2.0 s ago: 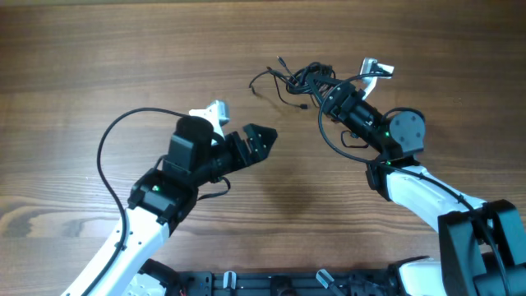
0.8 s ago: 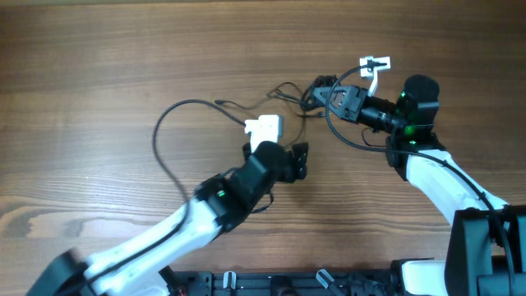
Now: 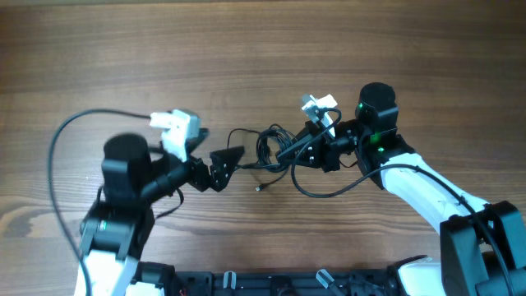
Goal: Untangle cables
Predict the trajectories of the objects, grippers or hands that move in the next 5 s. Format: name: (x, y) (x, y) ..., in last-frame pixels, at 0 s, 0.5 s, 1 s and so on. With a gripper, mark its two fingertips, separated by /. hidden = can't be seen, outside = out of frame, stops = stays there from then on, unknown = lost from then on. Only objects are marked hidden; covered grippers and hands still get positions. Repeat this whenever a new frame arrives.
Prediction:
thick black USB cable: (272, 151) (268, 155) (260, 159) (237, 153) (235, 129) (259, 126) (265, 129) (251, 126) (240, 124) (247, 125) (272, 127)
thin black cable: (256, 148) (245, 158) (234, 169) (216, 169) (224, 153) (260, 156) (279, 166) (269, 155) (261, 147) (265, 149) (277, 143)
thin black cable: (263, 152) (253, 159) (241, 166) (220, 166) (225, 156) (259, 158) (273, 162) (253, 151) (238, 144) (245, 148) (257, 147)
robot's left gripper: (211, 132)/(243, 150) (247, 130)/(251, 156) (267, 152)/(267, 162) (222, 125)/(223, 125) (238, 109)/(238, 108) (254, 106)/(255, 106) (285, 134)/(285, 134) (244, 110)/(245, 110) (241, 107)/(242, 107) (242, 108)/(243, 108) (282, 118)/(283, 119)
robot's right gripper: (278, 158)/(278, 157) (274, 163)/(273, 163) (267, 170)/(267, 170) (260, 163)/(260, 143) (211, 160)/(230, 147) (261, 161)/(261, 161) (277, 154)/(278, 154) (271, 151)/(305, 138) (246, 163)/(256, 151) (269, 152)/(269, 152) (277, 147)/(278, 147)

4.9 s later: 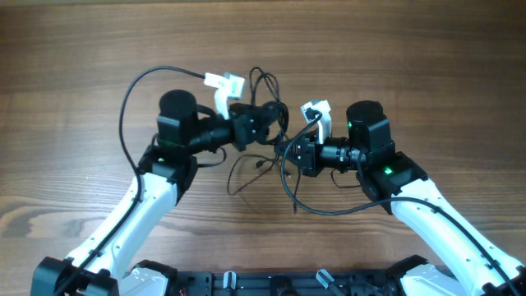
thick black USB cable: (270, 125) (276, 137) (287, 157) (295, 171) (298, 175) (292, 152) (285, 136) (285, 135) (289, 142) (290, 149) (291, 155)
thin black cable: (275, 141) (284, 151) (291, 163) (303, 166) (323, 157) (317, 142) (305, 132) (301, 132) (303, 136) (312, 131) (321, 127)
thin black cable: (256, 145) (261, 158) (267, 172) (275, 179) (287, 174) (289, 149) (282, 138) (281, 138) (286, 142) (292, 143) (298, 143)
robot's left gripper: (277, 115)/(278, 115) (286, 139)/(286, 139) (294, 163)/(294, 163) (303, 163)/(303, 164) (303, 176)/(303, 177) (294, 145)/(294, 145) (286, 122)/(286, 122) (288, 126)/(288, 127) (295, 129)/(295, 129) (297, 139)/(297, 139) (298, 139)/(298, 140)
robot's right gripper: (277, 147)/(277, 147) (286, 147)/(297, 138) (295, 131)/(313, 112) (296, 121)/(318, 117) (378, 98)/(403, 114) (359, 101)/(368, 116) (325, 113)/(327, 130) (302, 120)/(304, 142) (290, 133)/(291, 137) (305, 119)/(305, 119) (355, 113)/(356, 116)

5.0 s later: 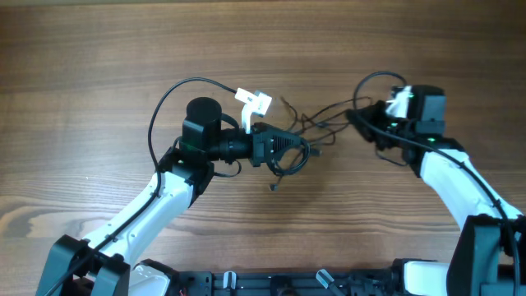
thick black USB cable: (291, 155) (282, 145) (285, 146) (290, 153) (292, 160) (294, 167) (288, 151) (281, 142) (294, 135) (309, 125) (319, 121)
thin black cable: (321, 127) (324, 128) (327, 128) (332, 128) (338, 129) (343, 129) (338, 126) (333, 128) (333, 126) (336, 124) (340, 126)
thin black cable: (298, 143) (288, 142) (287, 142) (295, 145) (304, 148) (314, 152) (306, 144) (293, 137) (296, 129) (307, 123) (319, 123)
robot's left gripper: (298, 139)/(298, 140) (290, 139)/(290, 139) (294, 132)/(294, 132) (285, 132)/(285, 132) (288, 130)/(288, 130) (300, 141)/(300, 141) (299, 147)/(299, 147) (286, 123)/(286, 123) (266, 114)/(286, 116) (259, 114)/(281, 108) (262, 116)/(283, 108)
robot's right gripper: (355, 113)/(356, 116) (369, 107)/(376, 128) (315, 115)/(319, 130) (305, 116)/(314, 132) (299, 127)/(306, 145) (342, 126)/(342, 126) (334, 114)/(346, 119) (293, 143)/(295, 128) (296, 126)/(296, 126) (314, 127)/(314, 126) (353, 115)/(354, 115)

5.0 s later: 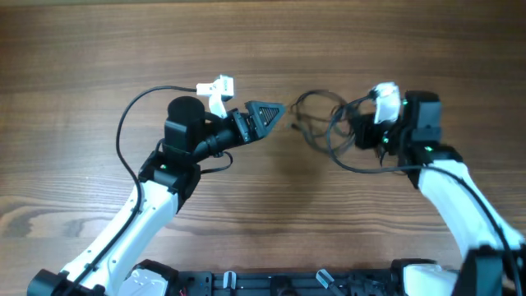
thick black USB cable: (319, 121) (324, 111) (329, 104) (315, 125) (271, 129) (260, 136) (259, 140) stops
thin black cable: (340, 126) (343, 120) (346, 115) (339, 119) (314, 107) (300, 110) (303, 116) (300, 115) (296, 113) (295, 114) (298, 119)
thin black cable: (319, 123) (317, 113) (315, 106) (308, 120) (272, 117) (265, 121) (265, 126) (264, 126) (262, 124) (264, 126) (269, 133)
robot's left gripper: (262, 116)/(283, 108) (278, 127)/(292, 99) (308, 117)/(308, 117) (310, 126)/(310, 126) (282, 89)/(282, 89) (255, 74)/(255, 74) (244, 91)/(244, 91) (248, 89)/(248, 89) (271, 94)/(271, 94) (276, 102)/(276, 102) (242, 132)/(253, 115)
robot's right gripper: (353, 115)/(354, 115) (351, 93)/(351, 93) (338, 101)/(339, 101) (371, 98)/(395, 112) (329, 117)/(354, 117) (298, 139)/(317, 131) (270, 166)/(283, 144) (273, 128)/(296, 119) (267, 133)/(294, 116) (311, 121)/(311, 121) (342, 123)/(372, 140)

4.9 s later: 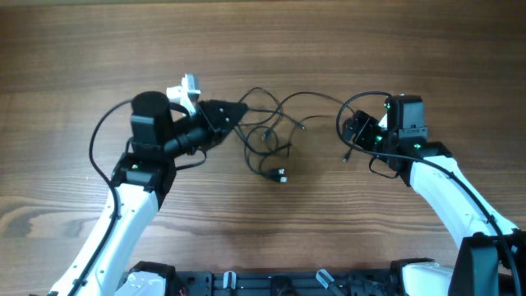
thick black USB cable: (263, 142) (258, 143) (253, 145) (251, 141) (251, 141) (256, 141) (267, 140) (298, 138) (296, 138) (298, 142) (301, 146)
thin black cable: (299, 118) (291, 127) (284, 136) (288, 136) (288, 136) (291, 132) (298, 119) (321, 88) (319, 92) (322, 96) (325, 100)
thin black cable: (270, 132) (267, 139) (264, 146) (275, 142) (275, 142) (278, 139) (286, 132) (311, 120) (307, 122) (306, 133) (305, 144)
robot's left gripper: (243, 112)/(247, 107) (216, 184)/(241, 155) (198, 151)/(224, 121) (173, 163)/(193, 127) (173, 164)/(192, 127) (173, 164)/(192, 127) (173, 164)/(192, 127) (174, 161)/(193, 124) (200, 160)/(217, 123) (281, 136)/(297, 105) (316, 130)/(316, 130)
robot's right gripper: (346, 123)/(374, 141) (327, 126)/(355, 137) (268, 168)/(285, 154) (234, 203)/(249, 181) (229, 200)/(239, 185) (240, 183)/(240, 183) (294, 85)/(294, 85) (308, 47)/(308, 47) (305, 57)/(305, 57) (310, 71)/(310, 71) (318, 80)/(318, 80)

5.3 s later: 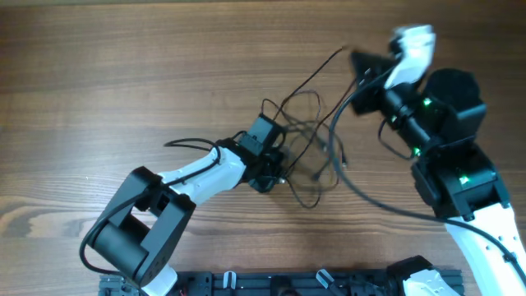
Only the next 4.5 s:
thick black USB cable: (302, 148) (286, 152) (270, 156) (263, 157) (263, 156) (263, 155) (263, 152) stops
thin black cable: (327, 103) hidden hidden (495, 102) (496, 115) (497, 132) stops
thin black cable: (305, 150) (302, 159) (298, 168) (297, 171) stops
robot's left gripper: (280, 174)/(280, 174) (237, 177)/(237, 177) (229, 179)/(229, 179) (229, 179)/(229, 179) (229, 177)/(229, 177) (229, 173)/(229, 173) (230, 168)/(230, 168) (242, 163)/(245, 157) stops
robot's right gripper: (364, 45)/(364, 45) outside outside outside outside outside (485, 72)/(516, 94) (317, 96)/(343, 99) (293, 143)/(325, 139) (289, 147)/(317, 138)

